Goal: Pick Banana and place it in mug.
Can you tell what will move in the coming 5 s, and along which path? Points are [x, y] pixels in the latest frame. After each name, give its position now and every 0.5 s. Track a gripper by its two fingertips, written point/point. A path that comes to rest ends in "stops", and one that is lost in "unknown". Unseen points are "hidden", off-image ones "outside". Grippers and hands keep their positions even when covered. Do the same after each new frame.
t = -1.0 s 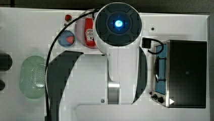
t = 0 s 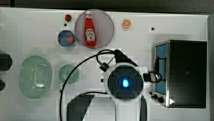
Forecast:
yellow banana: [108, 73] hidden hidden hidden hidden hidden hidden hidden [57, 73] [63, 70] [66, 69]
gripper: [124, 84]/[108, 70] [122, 77]/[107, 72] [121, 76]/[107, 74] [119, 75]/[106, 74] [115, 77]/[108, 76] [117, 74]/[110, 73] [119, 77]/[110, 75] [86, 82]/[77, 79] [61, 84]/[53, 80] [64, 80]/[58, 76] [69, 79]/[61, 74]

